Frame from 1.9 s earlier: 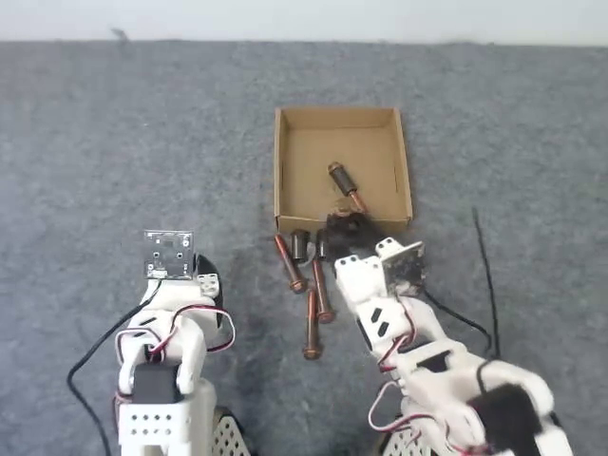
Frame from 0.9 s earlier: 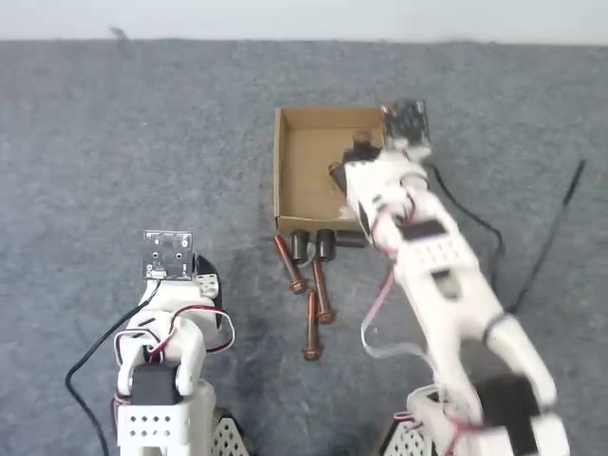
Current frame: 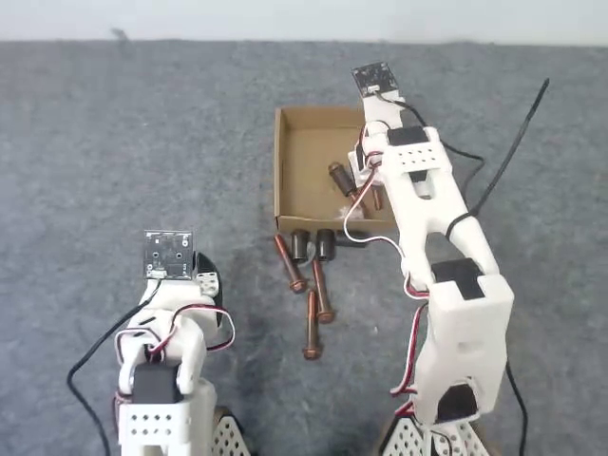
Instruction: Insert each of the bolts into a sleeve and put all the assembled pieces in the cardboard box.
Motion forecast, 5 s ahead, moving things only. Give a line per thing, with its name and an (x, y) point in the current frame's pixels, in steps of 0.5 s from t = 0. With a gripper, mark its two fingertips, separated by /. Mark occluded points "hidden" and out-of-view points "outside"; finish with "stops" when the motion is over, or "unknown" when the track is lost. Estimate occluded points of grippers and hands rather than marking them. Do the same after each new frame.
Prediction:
copper bolt with black sleeve: (348, 187) (348, 187) hidden hidden (348, 187) (348, 187) hidden (342, 177) hidden (341, 177) (341, 177)
copper bolt with black sleeve: (372, 181) (374, 188) (371, 190) (367, 190) (365, 188) (364, 187) (363, 180) stops
right gripper: (363, 176)/(381, 172) (363, 180)/(388, 174) (354, 225)/(378, 214) (347, 262)/(370, 249) (341, 253)/(361, 237) (343, 244)/(362, 228) (343, 240)/(360, 226) (345, 240)/(360, 229) (348, 238)/(362, 228) (373, 260)/(389, 253) (425, 280)/(442, 276)

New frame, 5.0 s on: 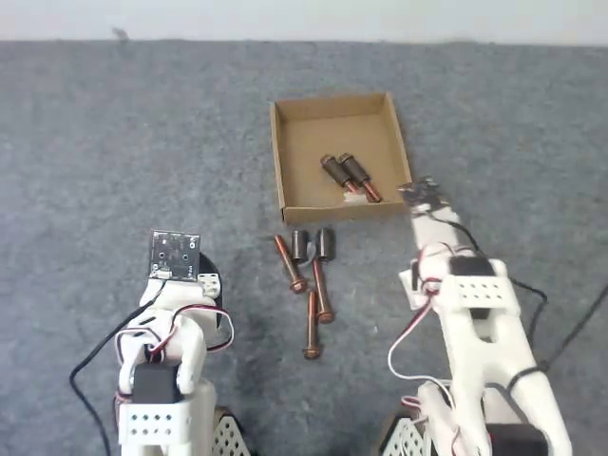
copper bolt: (321, 291) (321, 291) (321, 291) (321, 291) (321, 291) (321, 291) (321, 291) (321, 291) (322, 290) (329, 289) (347, 285)
left gripper: (190, 255)/(199, 254) (184, 253)/(193, 252) (179, 226)/(190, 228) (242, 232)/(255, 240) (277, 253)/(282, 276) (281, 249)/(286, 273) (283, 248)/(286, 275) (282, 249)/(284, 279) (283, 250)/(285, 281) (290, 251)/(292, 274) (298, 258)/(300, 274)
right gripper: (425, 280)/(442, 276) (437, 279)/(454, 275) (439, 278)/(456, 275) (439, 278)/(456, 275) (439, 277)/(456, 274) (438, 281)/(455, 277) stops

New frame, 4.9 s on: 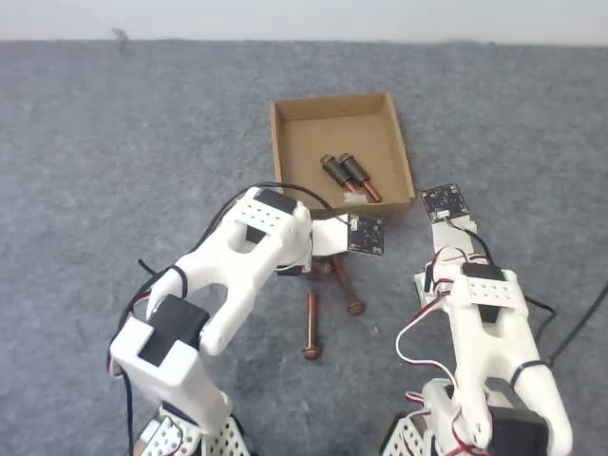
copper bolt: (299, 261) hidden hidden hidden (291, 310) (272, 302) (255, 294) hidden (181, 211) (185, 204) (185, 204)
left gripper: (297, 254)/(298, 271) (298, 276)/(307, 287) (288, 302)/(297, 312) (291, 302)/(300, 313) (295, 296)/(305, 307) (278, 284)/(289, 293) (244, 265)/(257, 271) (181, 229)/(194, 228) (176, 208)/(189, 204) (180, 202)/(192, 199) (180, 202)/(192, 199)
right gripper: (438, 282)/(455, 278) (438, 282)/(455, 278) (438, 282)/(455, 278) (438, 282)/(455, 278) (438, 282)/(455, 278) (438, 282)/(455, 278) (438, 282)/(455, 278) (435, 280)/(452, 276) (423, 249)/(440, 245) (412, 197)/(430, 192) (382, 196)/(402, 191)

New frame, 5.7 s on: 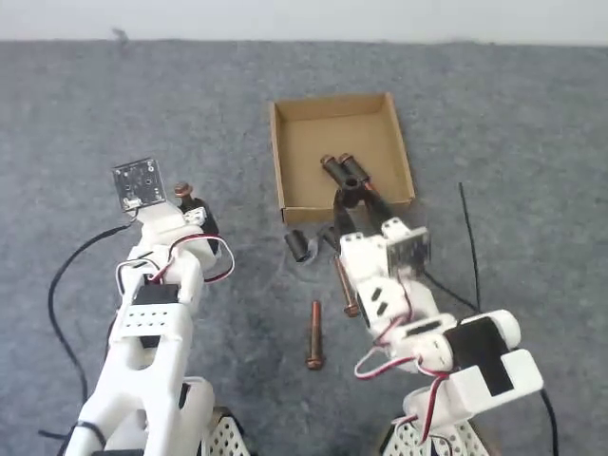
black sleeve: (351, 192) (357, 202) (356, 216) (350, 223) hidden hidden hidden hidden (350, 224) stops
copper bolt: (185, 204) (186, 201) (242, 180) (319, 183) (343, 171) (351, 174) (346, 184) (346, 205) (350, 217) (354, 224) (354, 224)
left gripper: (180, 202)/(192, 199) (180, 198)/(193, 194) (237, 176)/(249, 175) (314, 180)/(327, 181) (337, 166)/(350, 169) (344, 170)/(357, 173) (340, 180)/(353, 183) (335, 199)/(350, 206) (321, 204)/(347, 222) (313, 212)/(340, 231) (283, 203)/(313, 221)
right gripper: (340, 195)/(363, 190) (346, 205)/(368, 200) (345, 220)/(368, 215) (339, 227)/(361, 221) stops

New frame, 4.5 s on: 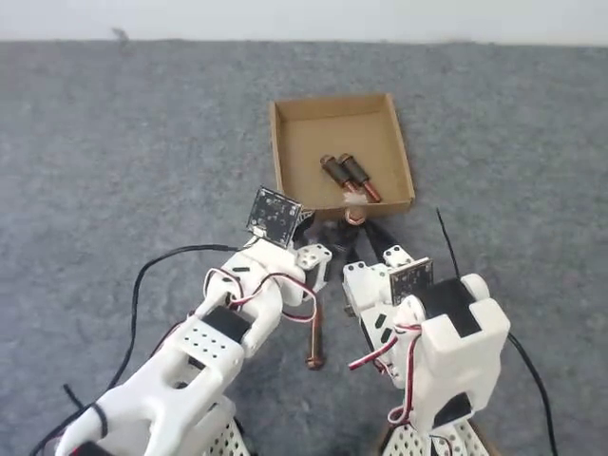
black sleeve: (353, 225) (353, 225) (361, 229) (369, 232) (385, 235) (404, 238) hidden hidden hidden hidden (370, 158)
copper bolt: (354, 224) (354, 224) (362, 227) (369, 230) (386, 237) (405, 245) (403, 216) (401, 187) (397, 163) (382, 163) (372, 162)
left gripper: (313, 212)/(340, 231) (283, 203)/(313, 221) (245, 230)/(266, 240) (207, 258)/(219, 259) (199, 263)/(210, 263) (199, 263)/(210, 263) (199, 263)/(210, 263) (199, 263)/(210, 263) (199, 263)/(209, 263) (196, 264)/(206, 264) (195, 264)/(205, 265)
right gripper: (343, 227)/(365, 222) (343, 227)/(365, 222) (351, 230)/(372, 226) (359, 233)/(380, 230) (376, 237)/(396, 234) (396, 241)/(414, 237) (394, 211)/(412, 207) (392, 180)/(410, 177) (387, 156)/(405, 153) (371, 158)/(390, 154) (358, 170)/(377, 164)

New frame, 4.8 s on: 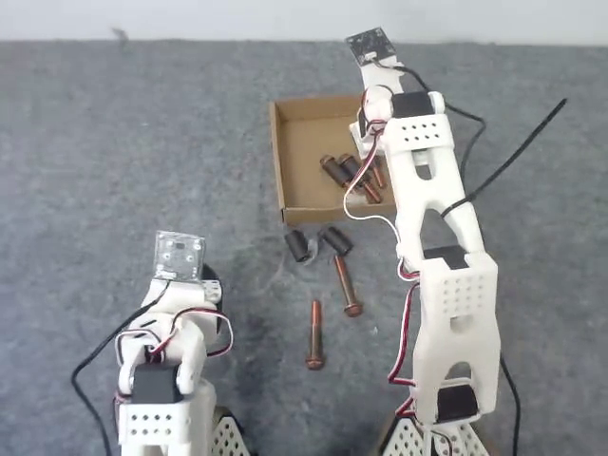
black sleeve: (335, 239) (335, 239) (335, 239) (335, 239) hidden hidden hidden (404, 238) hidden hidden hidden
copper bolt: (347, 286) (347, 286) (347, 286) (347, 286) (347, 286) (347, 286) (350, 289) (357, 296) stops
left gripper: (195, 264)/(204, 264) (195, 265)/(205, 265) (196, 265)/(206, 266) (197, 266)/(206, 267) (197, 266)/(206, 267) (197, 266)/(206, 267) (197, 266)/(206, 267) (197, 266)/(206, 267) (198, 266)/(207, 268) (198, 266)/(208, 269) (202, 245)/(212, 250)
right gripper: (362, 159)/(380, 154) (351, 186)/(372, 178) (341, 214)/(364, 202) (332, 237)/(356, 222) (331, 241)/(352, 227) (330, 244)/(347, 233) (336, 247)/(352, 237) (395, 237)/(413, 233) (470, 275)/(486, 278) (545, 313)/(558, 323) (563, 331)/(575, 343)

